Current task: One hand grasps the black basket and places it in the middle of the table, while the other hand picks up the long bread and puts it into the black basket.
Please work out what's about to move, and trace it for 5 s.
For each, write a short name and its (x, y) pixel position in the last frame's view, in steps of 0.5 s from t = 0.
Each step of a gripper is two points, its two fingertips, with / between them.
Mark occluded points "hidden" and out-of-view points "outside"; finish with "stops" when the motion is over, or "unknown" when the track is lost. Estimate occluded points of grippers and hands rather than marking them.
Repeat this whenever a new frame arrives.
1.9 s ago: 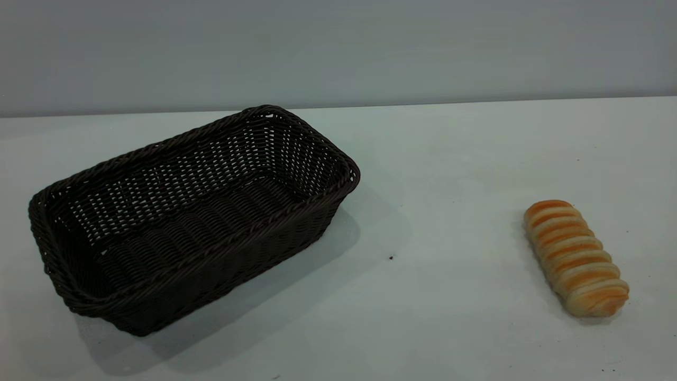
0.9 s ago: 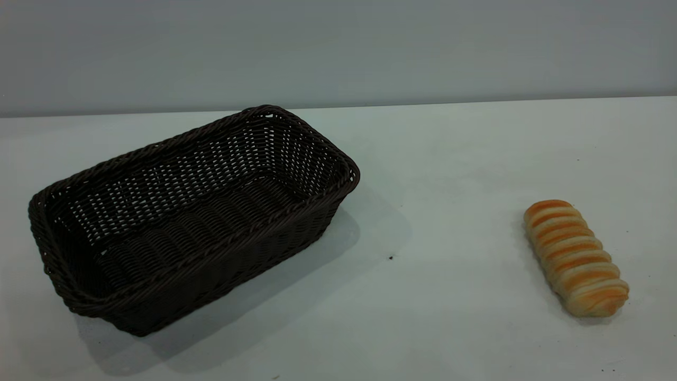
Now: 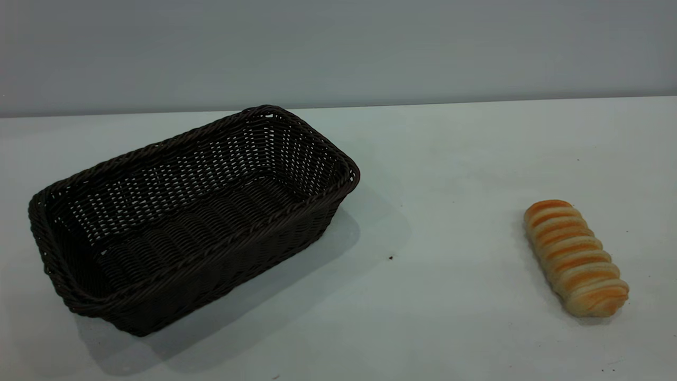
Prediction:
black wicker basket: (195, 219) (195, 219) (195, 219) (195, 219) (195, 219) (195, 219) (195, 219) (198, 214) (245, 213) (277, 225) (286, 236)
robot's left gripper: outside outside outside outside outside (23, 271)/(74, 248) (60, 298)/(104, 275) (86, 283)/(98, 275) (134, 212)/(146, 211) (164, 250)/(176, 248) (147, 252)/(195, 243)

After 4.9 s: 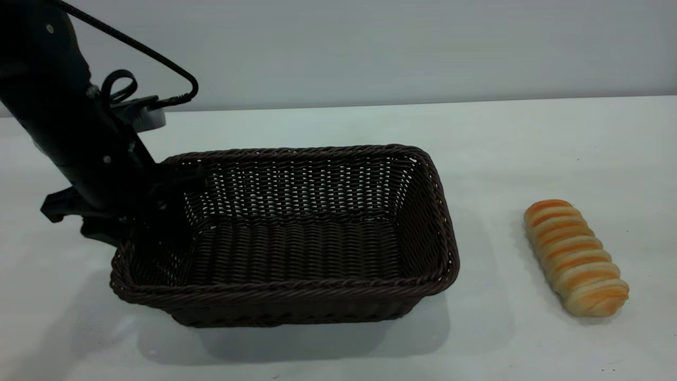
long ridged bread: (575, 258) (575, 258) (575, 258) (575, 258) (536, 233) (474, 193) (422, 164) (397, 168) (388, 219) (386, 248) (386, 252)
robot's left gripper: (151, 253)/(193, 245) (110, 145)/(157, 138) (54, 57)/(104, 48) (46, 54)/(96, 45) stops
robot's right gripper: outside (673, 98)/outside (584, 206)/(627, 204) (569, 248)/(605, 244) (592, 250)/(597, 250) (520, 127)/(523, 127) (424, 162)/(427, 162) (404, 159)/(413, 157) (390, 157)/(405, 152) (428, 168)/(446, 162) (494, 139)/(514, 130)

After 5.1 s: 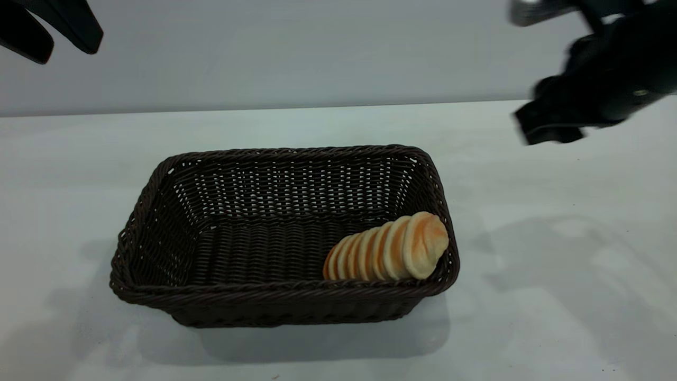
robot's left gripper: (47, 53)/(98, 43) (47, 51)/(97, 42) (48, 48)/(98, 39) (48, 48)/(98, 39) (31, 54)/(81, 50) outside outside outside outside outside outside
robot's right gripper: (530, 134)/(552, 125) (658, 114)/outside (624, 110)/(647, 107) (543, 125)/(559, 127) outside outside outside outside outside outside outside

